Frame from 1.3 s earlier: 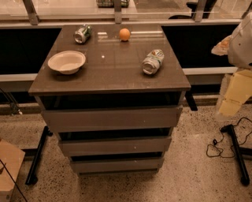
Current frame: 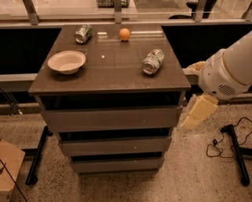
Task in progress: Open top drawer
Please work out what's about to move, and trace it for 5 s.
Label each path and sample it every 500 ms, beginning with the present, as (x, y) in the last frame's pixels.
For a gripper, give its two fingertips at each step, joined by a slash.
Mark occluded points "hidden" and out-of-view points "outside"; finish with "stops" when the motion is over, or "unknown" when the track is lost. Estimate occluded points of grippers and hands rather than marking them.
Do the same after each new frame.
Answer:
grey top drawer: (112, 112) (112, 112) (112, 112) (112, 112) (112, 112) (112, 112) (112, 112) (112, 112) (112, 112) (112, 119) (111, 125)
robot gripper with yellow fingers: (182, 130)/(187, 69) (175, 131)/(182, 76) (169, 137)/(178, 85) (163, 144)/(173, 94) (155, 144)/(166, 99) (149, 142)/(160, 101) (147, 138)/(157, 101) (145, 134)/(154, 100) (143, 131)/(152, 101) (147, 128)/(149, 114) (149, 134)/(149, 119)

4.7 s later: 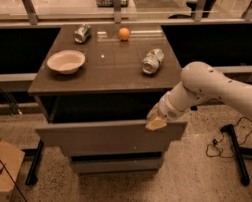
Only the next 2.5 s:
grey top drawer: (111, 122) (111, 127) (111, 129) (111, 129) (111, 129) (111, 138)
robot gripper with yellow fingers: (148, 127)/(148, 118) (150, 137)/(149, 120) (154, 150)/(151, 109) (156, 159)/(154, 116) (157, 163)/(157, 127) (160, 158)/(159, 143)

